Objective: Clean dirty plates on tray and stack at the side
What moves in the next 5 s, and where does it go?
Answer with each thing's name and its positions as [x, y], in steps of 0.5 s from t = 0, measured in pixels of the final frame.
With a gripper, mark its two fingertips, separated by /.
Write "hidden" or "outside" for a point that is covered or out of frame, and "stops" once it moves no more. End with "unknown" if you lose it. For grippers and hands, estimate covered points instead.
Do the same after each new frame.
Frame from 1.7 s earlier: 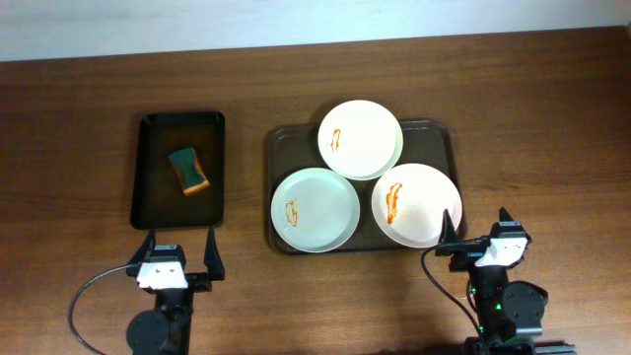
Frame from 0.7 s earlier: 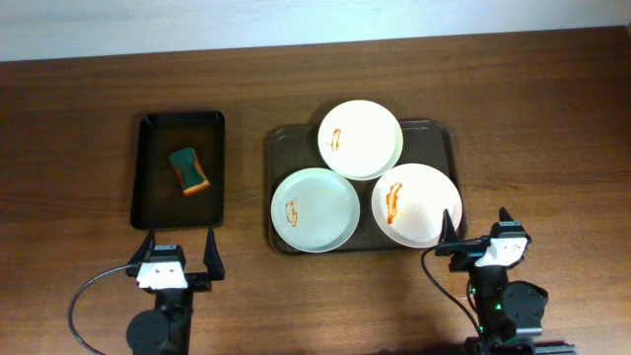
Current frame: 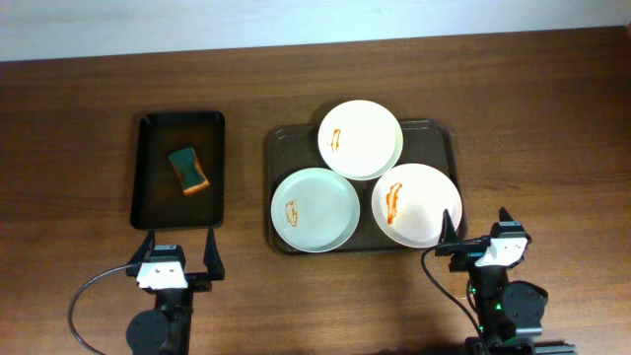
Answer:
robot's left gripper: [155, 231]/[209, 228] [155, 231]/[209, 228] [155, 231]/[209, 228] [155, 231]/[209, 228] [223, 226]/[264, 258] [182, 188]/[235, 200] [170, 180]/[216, 170] [174, 189]/[203, 176] [197, 185]/[197, 185] [185, 174]/[185, 173] [181, 172]/[182, 172]

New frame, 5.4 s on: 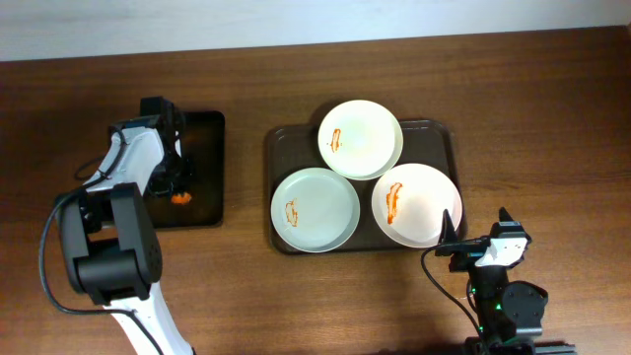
green and orange sponge: [179, 184] [177, 189] [175, 189] [176, 194] [178, 197] [180, 197] [181, 199] [179, 205] [174, 183] [166, 143] [162, 119]
robot's left gripper: [182, 193]/[184, 193] [170, 174]/[191, 170] [160, 180]/[198, 174] [158, 197]/[202, 191] [182, 207]/[183, 206] [175, 193]/[203, 190] [176, 192]/[196, 191] [186, 200]/[186, 200] [175, 133]/[175, 133] [184, 143]/[185, 143] [144, 66]/[144, 66]

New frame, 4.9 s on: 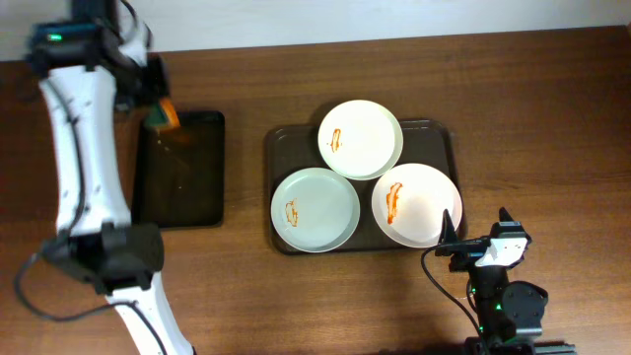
green and orange sponge: [160, 111] [172, 148] [120, 76] [159, 144] [171, 105] [166, 112] [202, 119] [296, 174] [315, 205] [323, 212] [327, 216]
robot's left gripper: [164, 99]/[165, 99] [179, 131]/[179, 131] [106, 40]/[106, 39] [177, 160]/[177, 160] [160, 69]/[160, 68] [187, 162]/[187, 162] [216, 101]/[216, 101] [323, 185]/[323, 185] [322, 203]/[324, 202] [284, 183]/[311, 177] [240, 212]/[290, 213]

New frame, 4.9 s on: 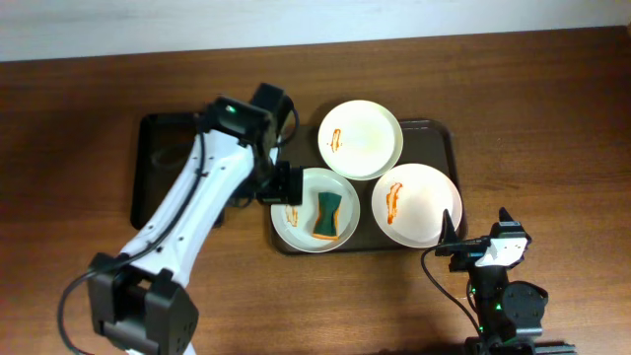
robot's left gripper: [241, 201]/[293, 201] [236, 234]/[285, 231] [246, 226]/[294, 220] [245, 227]/[293, 221] [246, 227]/[294, 222] [246, 229]/[294, 223] [251, 224]/[298, 218] [251, 222]/[299, 216] [251, 223]/[298, 217] [251, 223]/[298, 217] [255, 220]/[296, 215]
robot's right gripper: [445, 212]/[497, 211] [445, 212]/[497, 211] [445, 212]/[497, 211] [446, 208]/[498, 206] [414, 219]/[449, 203] [402, 169]/[426, 174] [357, 190]/[372, 189] [346, 204]/[361, 200] [346, 197]/[358, 195] [353, 192]/[362, 191] [354, 210]/[366, 210]

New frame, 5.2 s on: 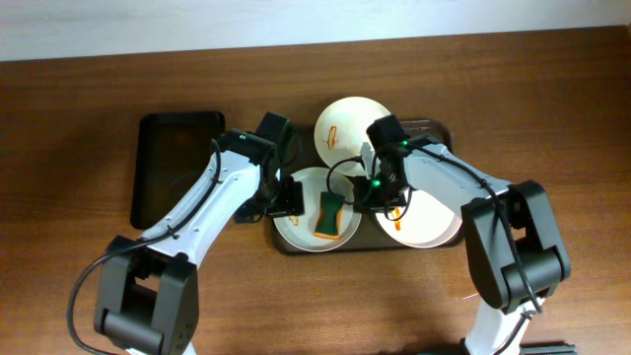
green and orange sponge: [329, 215] [328, 216] [328, 216] [327, 216] [322, 218] [303, 216] [291, 210] [299, 203] [301, 220] [288, 215] hidden
robot's left gripper: [257, 218]/[297, 212] [284, 202]/[317, 201] [307, 214]/[338, 215] [323, 214]/[340, 215] [327, 216]/[329, 216] [291, 211]/[292, 212] [263, 195]/[263, 195] [297, 195]/[297, 195] [302, 213]/[302, 213] [263, 201]/[263, 201] [222, 166]/[222, 166]
robot's right gripper: [354, 209]/[362, 209] [354, 210]/[355, 210] [353, 208]/[354, 208] [354, 207]/[354, 207] [354, 208]/[354, 208] [354, 208]/[354, 208] [350, 210]/[350, 210] [350, 209]/[351, 209] [357, 208]/[357, 208] [353, 209]/[353, 209] [352, 190]/[352, 190]

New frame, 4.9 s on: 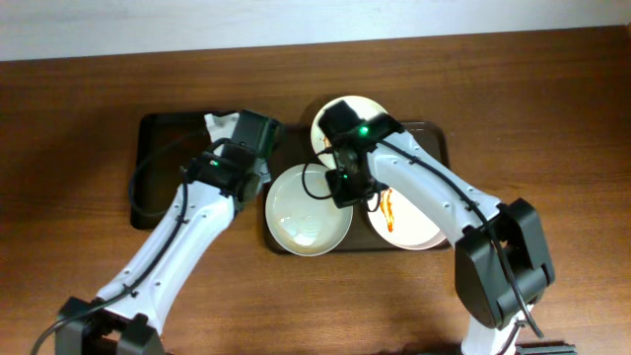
green and orange sponge: hidden [208, 198] [210, 199] [214, 199] [215, 198] [215, 198] [215, 198] [216, 198] [226, 197] [264, 197] [291, 191]
pale blue plate: [309, 210] [336, 169] hidden [424, 126] [519, 123] [496, 145] [492, 149] stops
cream plate: [353, 135] hidden [353, 135] [353, 135] [353, 135] [353, 135] [352, 136] [341, 145] [310, 181] [311, 193] [313, 199]
robot's left gripper: [234, 164]/[234, 164] [201, 186]/[201, 186] [203, 190]/[203, 190] [210, 191]/[210, 191] [210, 189]/[210, 189] [210, 189]/[210, 189] [210, 190]/[210, 190] [210, 189]/[210, 189] [221, 187]/[221, 187] [273, 186]/[273, 186] [291, 183]/[291, 183]
robot's right gripper: [350, 199]/[350, 199] [377, 137]/[377, 137] [364, 124]/[364, 124] [420, 132]/[420, 132] [558, 144]/[558, 144] [483, 123]/[504, 135] [381, 133]/[409, 134] [384, 148]/[384, 148] [350, 183]/[351, 183] [345, 191]/[345, 191] [354, 197]/[354, 197]

